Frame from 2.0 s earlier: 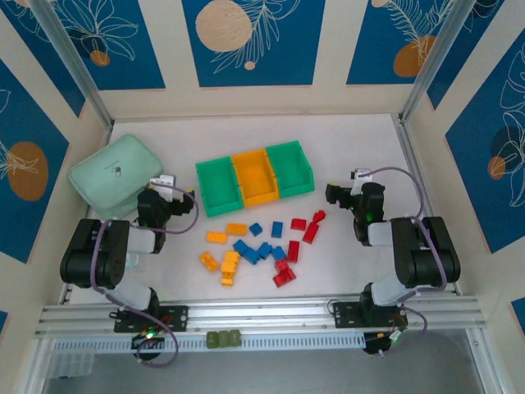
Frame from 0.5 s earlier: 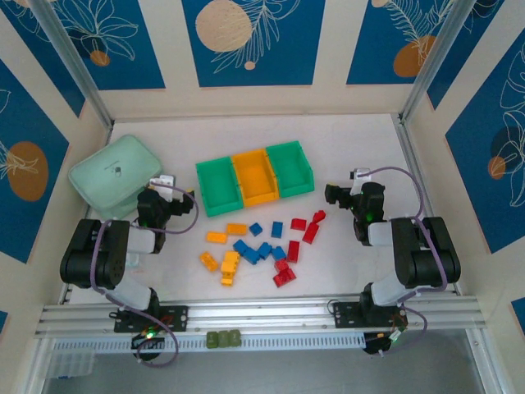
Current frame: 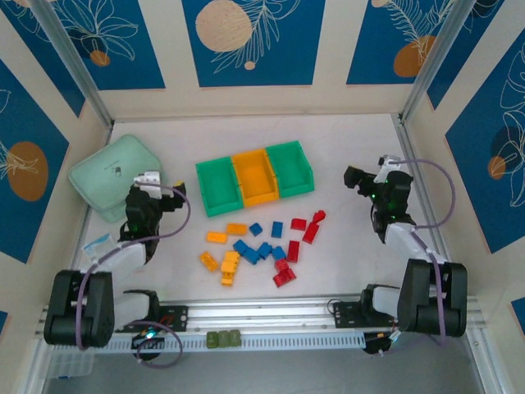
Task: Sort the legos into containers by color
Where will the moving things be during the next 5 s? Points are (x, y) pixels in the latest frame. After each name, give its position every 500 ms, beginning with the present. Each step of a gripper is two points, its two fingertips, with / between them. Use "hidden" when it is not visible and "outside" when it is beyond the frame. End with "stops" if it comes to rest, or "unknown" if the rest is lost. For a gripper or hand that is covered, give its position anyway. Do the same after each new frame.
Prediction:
robot's left gripper: (147, 183)/(177, 182) (150, 193)/(175, 183) (167, 210)/(191, 201) (189, 234)/(215, 232) (211, 248)/(234, 254) (220, 255)/(241, 263) (224, 255)/(241, 262) (227, 252)/(239, 257) (220, 232)/(233, 235) (209, 182)/(220, 183) (212, 168)/(226, 168)
robot's right gripper: (353, 168)/(379, 175) (352, 172)/(372, 187) (308, 191)/(332, 198) (281, 228)/(307, 227) (271, 243)/(296, 240) (270, 244)/(296, 241) (271, 243)/(297, 240) (271, 244)/(297, 241) (264, 232)/(290, 227) (260, 213)/(287, 210) (263, 209)/(290, 206)

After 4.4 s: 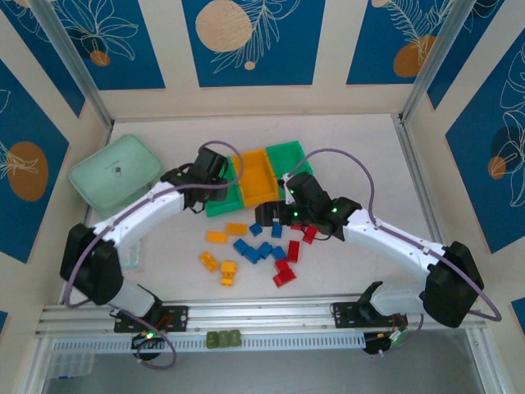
robot's left gripper: (208, 188)/(220, 188) (212, 170)/(225, 170) (211, 169)/(228, 169) (199, 198)/(218, 198) (196, 240)/(217, 241) (204, 241)/(226, 244) (205, 240)/(223, 242) (204, 235)/(221, 237) (207, 191)/(224, 194) (212, 175)/(230, 180) (210, 176)/(231, 182)
robot's right gripper: (260, 214)/(286, 211) (263, 209)/(289, 207) (264, 208)/(290, 206) (265, 223)/(291, 219) (256, 244)/(282, 238) (256, 243)/(282, 237) (256, 243)/(282, 237) (256, 237)/(282, 231) (262, 215)/(287, 212) (266, 209)/(292, 208) (269, 206)/(294, 205)

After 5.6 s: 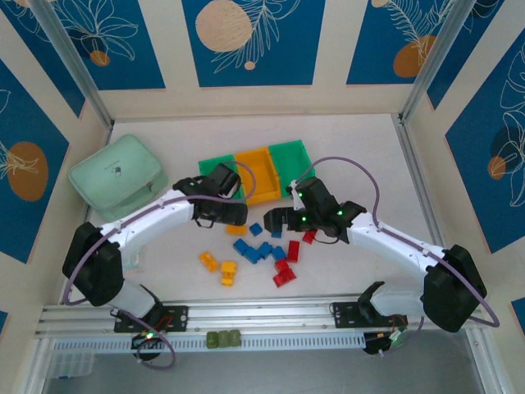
long yellow lego brick: (236, 229) hidden hidden hidden hidden hidden (226, 181) (231, 181) stops
robot's left gripper: (218, 213)/(240, 217) (225, 230)/(246, 232) (225, 232)/(245, 235) (226, 232)/(243, 234) (218, 213)/(235, 215) (213, 173)/(230, 175) (214, 171)/(234, 174) (204, 173)/(226, 175) (191, 234)/(214, 233) (196, 262)/(217, 256) (205, 260)/(219, 255)
robot's right gripper: (268, 222)/(294, 219) (262, 233)/(287, 228) (263, 233)/(288, 228) (263, 233)/(288, 228) (263, 220)/(288, 215) (263, 206)/(289, 203) (262, 203)/(288, 201) (261, 209)/(286, 205) (245, 236)/(269, 227) (240, 249)/(264, 238) (240, 250)/(264, 238)

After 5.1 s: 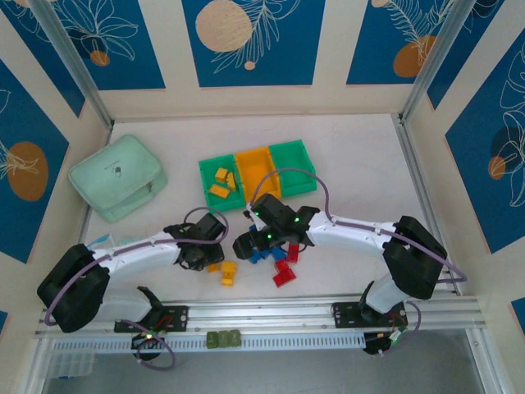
curved yellow lego brick: (209, 261) (208, 253) (208, 228) (213, 187) (219, 179) hidden hidden hidden hidden (215, 195) (215, 195)
robot's left gripper: (206, 260)/(218, 256) (207, 259)/(214, 257) (203, 215)/(211, 214) (209, 176)/(216, 175) (210, 169)/(224, 169) (203, 182)/(220, 182) (213, 234)/(231, 236) (220, 264)/(239, 266) (222, 268)/(236, 270) (220, 264)/(232, 266) (208, 203)/(220, 203)
robot's right gripper: (240, 250)/(264, 238) (239, 246)/(263, 234) (248, 226)/(273, 218) (255, 213)/(280, 208) (256, 209)/(282, 205) (254, 216)/(279, 210) (251, 244)/(276, 235) (257, 252)/(281, 244) (256, 250)/(281, 243) (256, 250)/(280, 242) (248, 230)/(273, 222)

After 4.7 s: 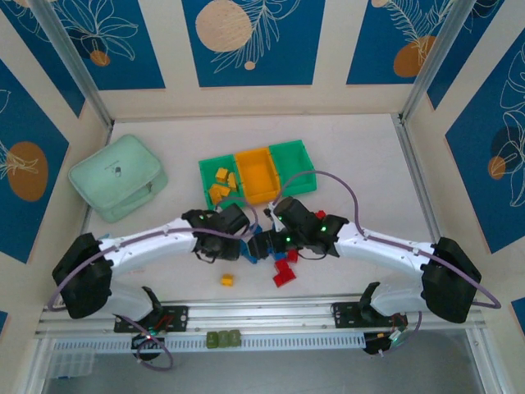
robot's left gripper: (220, 251)/(232, 252) (205, 186)/(216, 186) (210, 168)/(225, 168) (204, 174)/(221, 175) (201, 229)/(220, 229) (211, 271)/(231, 272) (221, 280)/(236, 281) (223, 281)/(231, 282) (219, 239)/(228, 239) (216, 179)/(225, 179) (212, 167)/(226, 168)
robot's right gripper: (253, 247)/(278, 238) (249, 224)/(274, 217) (252, 217)/(277, 212) (252, 223)/(278, 216) (253, 245)/(277, 235) (253, 268)/(276, 254) (251, 265)/(274, 252) (251, 264)/(273, 251) (251, 245)/(275, 233) (256, 221)/(280, 214) (257, 219)/(282, 212)

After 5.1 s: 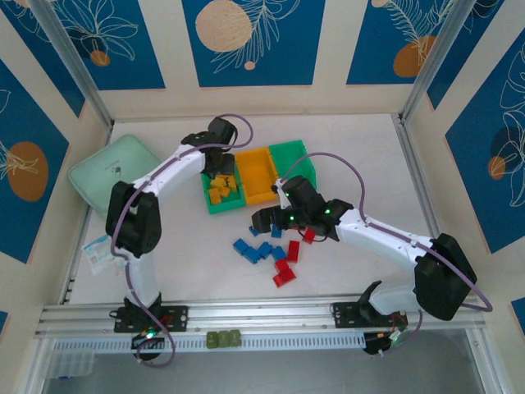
small blue lego brick: (256, 229) hidden (256, 229) hidden hidden hidden hidden (260, 177) stops
robot's left gripper: (211, 167)/(226, 168) (201, 196)/(222, 195) (195, 232)/(221, 227) (196, 238)/(221, 232) (197, 238)/(221, 231) (198, 232)/(223, 225) (204, 214)/(229, 208) (204, 208)/(230, 203) (205, 210)/(231, 206) (210, 230)/(237, 230) (211, 232)/(238, 230)
robot's right gripper: (257, 220)/(282, 214) (256, 223)/(282, 213) (251, 228)/(271, 218) (252, 230)/(267, 222) (253, 230)/(262, 224) (251, 214)/(258, 210) (254, 174)/(262, 170) (253, 169)/(267, 164) (261, 182)/(279, 177) (269, 217)/(292, 214) (270, 227)/(286, 225)

